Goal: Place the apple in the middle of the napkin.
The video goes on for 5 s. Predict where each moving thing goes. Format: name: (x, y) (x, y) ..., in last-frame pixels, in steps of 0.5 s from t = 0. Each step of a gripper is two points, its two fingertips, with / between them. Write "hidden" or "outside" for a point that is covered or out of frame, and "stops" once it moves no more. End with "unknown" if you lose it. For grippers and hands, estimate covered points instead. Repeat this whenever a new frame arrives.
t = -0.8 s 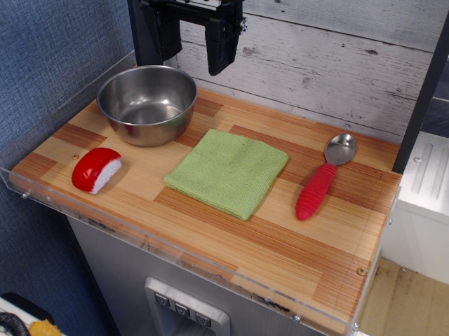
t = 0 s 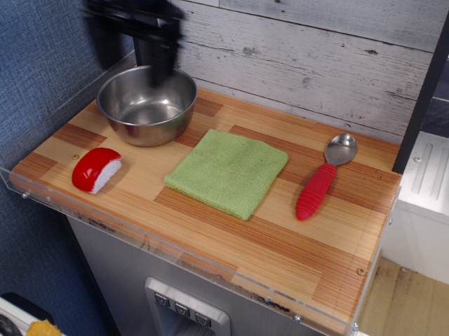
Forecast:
red and white toy apple slice: (97, 170) (97, 170) (97, 170) (97, 170) (97, 170) (93, 168) (87, 148) (152, 133) (199, 135) (217, 155) (216, 160)
black robot gripper: (109, 66)/(159, 83) (53, 102)/(95, 114) (49, 134)/(87, 148) (56, 155)/(95, 171) (64, 171)/(103, 185) (68, 178)/(98, 187) (63, 160)/(94, 167) (130, 143)/(164, 152) (177, 147)/(212, 156) (194, 166)/(228, 176) (191, 163)/(230, 176)

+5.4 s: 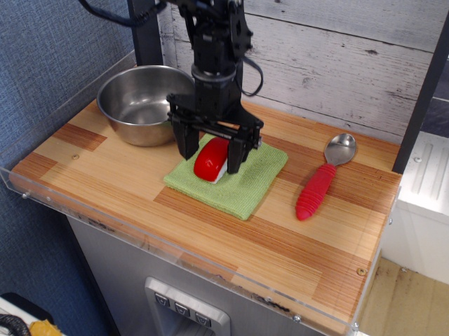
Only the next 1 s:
black robot gripper: (188, 156)/(234, 171) (164, 132)/(208, 147) (140, 107)/(183, 123)

